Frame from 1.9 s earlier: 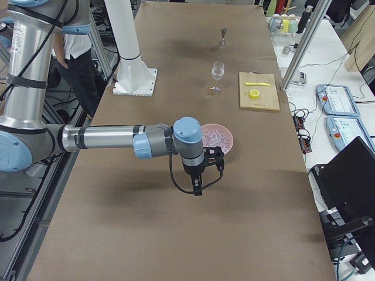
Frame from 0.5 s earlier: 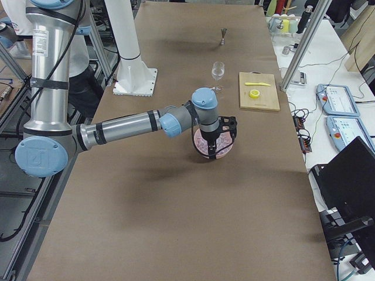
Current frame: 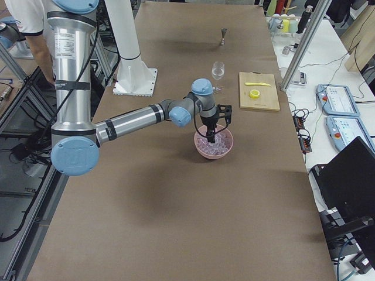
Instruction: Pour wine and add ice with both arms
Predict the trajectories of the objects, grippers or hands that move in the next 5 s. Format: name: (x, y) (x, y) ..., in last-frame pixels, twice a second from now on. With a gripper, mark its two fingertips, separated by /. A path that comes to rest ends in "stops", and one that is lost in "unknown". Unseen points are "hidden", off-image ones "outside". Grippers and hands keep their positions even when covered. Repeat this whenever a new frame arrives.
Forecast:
clear ice cube: (218, 145) (218, 145) (218, 145) (218, 145) (220, 137) (225, 119) (230, 101) (225, 78) (220, 66) (220, 65) (219, 63)
robot's right gripper: (214, 127)/(212, 140) (211, 130)/(213, 142) (212, 133)/(216, 145) (214, 137)/(218, 146) (215, 138)/(218, 145) (219, 134)/(220, 138) (228, 103)/(230, 107) (226, 70)/(227, 74) (218, 59)/(219, 63) stops

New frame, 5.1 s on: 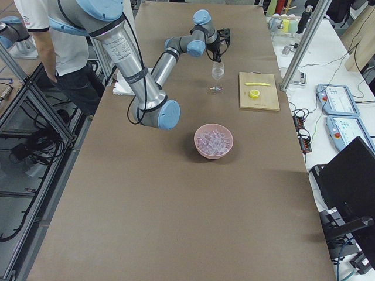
clear ice cube: (219, 63) (219, 67) (218, 72) (217, 75) stops
robot's right gripper: (220, 58)/(220, 62) (220, 54)/(220, 65) (221, 56)/(220, 69) (226, 72)/(225, 86) (221, 123)/(225, 138) (205, 184)/(207, 203) (197, 201)/(197, 222) (200, 196)/(201, 216) (203, 188)/(205, 208) (204, 183)/(207, 203) (204, 182)/(207, 202)

